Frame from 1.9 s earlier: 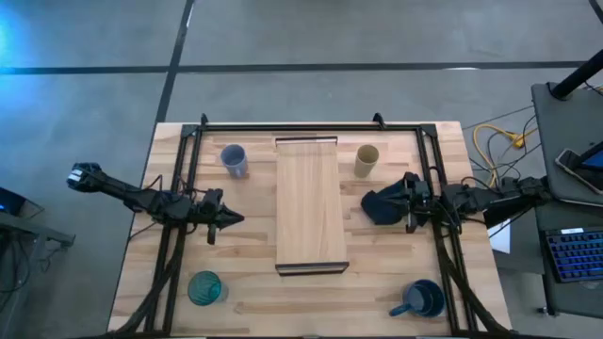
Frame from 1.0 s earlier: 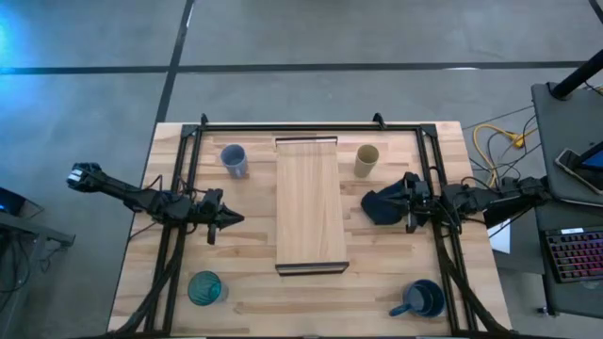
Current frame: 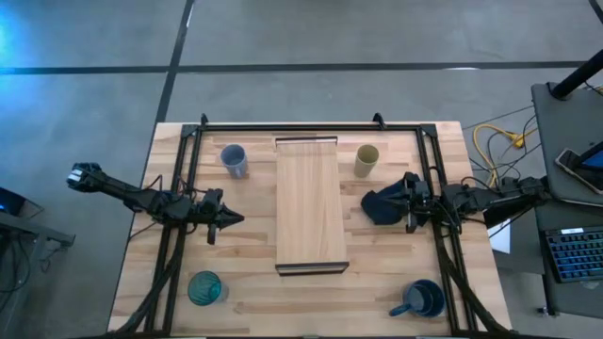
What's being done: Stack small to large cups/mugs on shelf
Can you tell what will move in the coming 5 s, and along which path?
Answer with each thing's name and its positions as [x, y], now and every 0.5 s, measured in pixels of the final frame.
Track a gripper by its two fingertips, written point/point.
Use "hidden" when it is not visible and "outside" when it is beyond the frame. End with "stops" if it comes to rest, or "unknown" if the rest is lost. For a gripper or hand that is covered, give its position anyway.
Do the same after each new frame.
robot's left gripper: [244, 221]/[244, 221] [244, 221]/[244, 221] [244, 221]/[244, 221] [245, 220]/[245, 220] [243, 213]/[243, 213] [241, 210]/[241, 210] [241, 204]/[241, 204] [239, 197]/[239, 197] [234, 188]/[234, 188] [234, 211]/[234, 211] [206, 237]/[206, 237]

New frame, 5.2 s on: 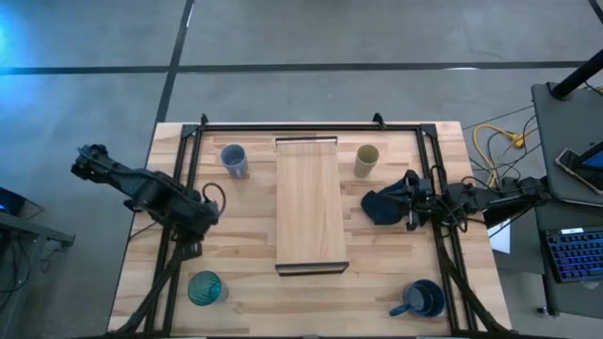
teal glass tumbler: [207, 288] [207, 288] [207, 288] [207, 288] [207, 288] [207, 288] [209, 287] [220, 271] [246, 215] [276, 156] [282, 152]
robot's left gripper: [203, 240]/[203, 241] [196, 261]/[197, 268] [201, 278]/[202, 287] [205, 270]/[207, 279] [201, 269]/[203, 278] [202, 269]/[205, 278] [205, 270]/[206, 275] [217, 263]/[217, 263] [240, 198]/[240, 198] [268, 142]/[268, 142] [279, 133]/[279, 133]
robot's right gripper: [381, 194]/[381, 194] [381, 194]/[381, 194] [381, 194]/[381, 194] [381, 194]/[381, 194] [381, 195]/[381, 194] [381, 195]/[381, 194] [381, 195]/[381, 194] [381, 194]/[381, 194] [386, 178]/[386, 178] stops

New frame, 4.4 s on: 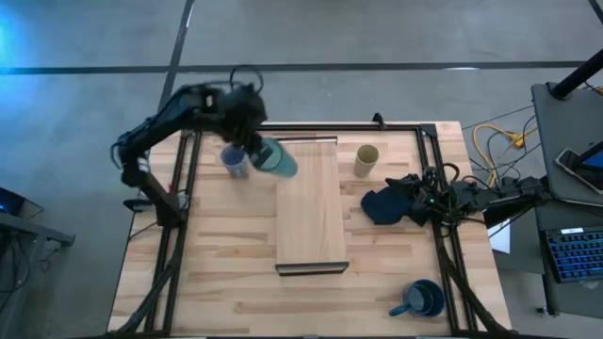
teal glass tumbler: [274, 157] [281, 153] [288, 148] [295, 143] [296, 146] [298, 149] [300, 149] [303, 149] stops
robot's left gripper: [262, 146]/[262, 146] [278, 134]/[278, 134] [282, 132]/[282, 132] [284, 132]/[284, 132] [285, 134]/[285, 134] [286, 138]/[286, 138] [289, 136]/[291, 139] [292, 132]/[295, 136] [287, 126]/[291, 130] [252, 126]/[256, 130] [259, 168]/[261, 172]
robot's right gripper: [386, 179]/[386, 179] [387, 177]/[387, 177] [392, 156]/[392, 156] [342, 156]/[342, 156] [326, 149]/[326, 149] [316, 156]/[316, 156] [320, 156]/[320, 156] [320, 156]/[320, 156] [320, 157]/[320, 157] [326, 162]/[326, 162] [374, 152]/[374, 152]

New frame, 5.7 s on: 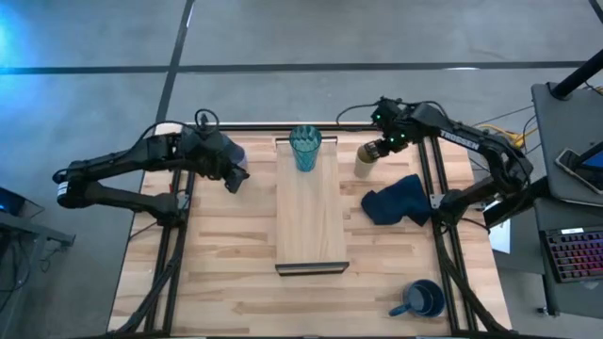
beige cup: [365, 161] [361, 160] [361, 161] [362, 161] [370, 169] [353, 178] [328, 184] [313, 184] [309, 182] stops
robot's left gripper: [246, 172]/[249, 175] [243, 178]/[247, 181] [244, 178]/[247, 180] [244, 178]/[247, 180] [244, 178]/[247, 181] [244, 177]/[247, 180] [260, 176]/[262, 179] [271, 182]/[274, 185] [283, 183]/[285, 186] [289, 185]/[291, 188] [295, 187]/[297, 190]
robot's right gripper: [379, 151]/[386, 149] [377, 150]/[382, 148] [369, 151]/[375, 149] [369, 154]/[372, 153] [380, 162]/[380, 162] [372, 172]/[372, 172] [339, 171]/[340, 171] [321, 176]/[321, 176] [316, 166]/[316, 166] stops

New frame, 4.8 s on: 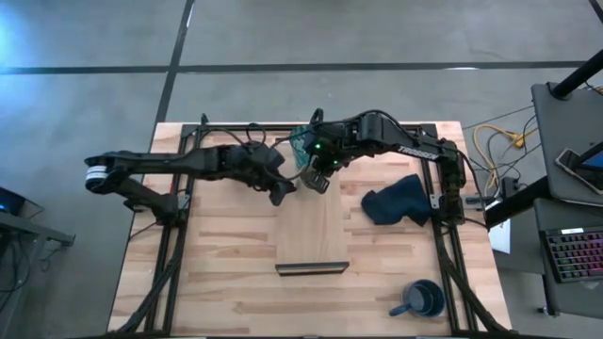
robot's left gripper: [293, 185]/[296, 188] [295, 188]/[297, 191] [293, 188]/[296, 191] [288, 185]/[290, 188] [288, 184]/[290, 187] [287, 183]/[290, 186] [291, 180]/[293, 183] [275, 189]/[277, 193] [261, 195]/[261, 199] [235, 172]/[238, 175] [214, 160]/[220, 162]
robot's right gripper: [315, 166]/[315, 166] [313, 169]/[314, 166] [314, 161]/[317, 156] [329, 168]/[332, 164] [331, 181]/[333, 178] [320, 183]/[321, 180] [332, 178]/[334, 175] [356, 177]/[358, 174] [395, 186]/[398, 184] [388, 197]/[390, 195] [392, 185]/[397, 181]

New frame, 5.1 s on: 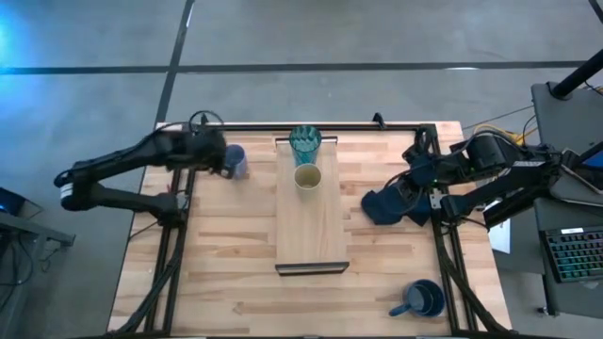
lavender mug: [235, 161] [235, 161] [235, 161] [232, 163] [229, 165] [227, 168] [225, 172] [228, 176] stops
robot's left gripper: [215, 158]/[223, 160] [213, 149]/[221, 153] [215, 151]/[223, 154] [219, 152]/[227, 155] [222, 153]/[224, 154] [221, 154]/[221, 154] [226, 157]/[226, 157] [231, 162]/[231, 162] [234, 158]/[234, 161] [223, 156]/[230, 160] [211, 162]/[220, 163]
robot's right gripper: [391, 185]/[398, 181] [391, 185]/[398, 180] [391, 184]/[398, 179] [391, 181]/[398, 176] [391, 180]/[398, 175] [391, 180]/[398, 176] [392, 180]/[400, 176] [393, 180]/[401, 176] [394, 180]/[401, 176] [394, 179]/[401, 175] [394, 173]/[401, 168]

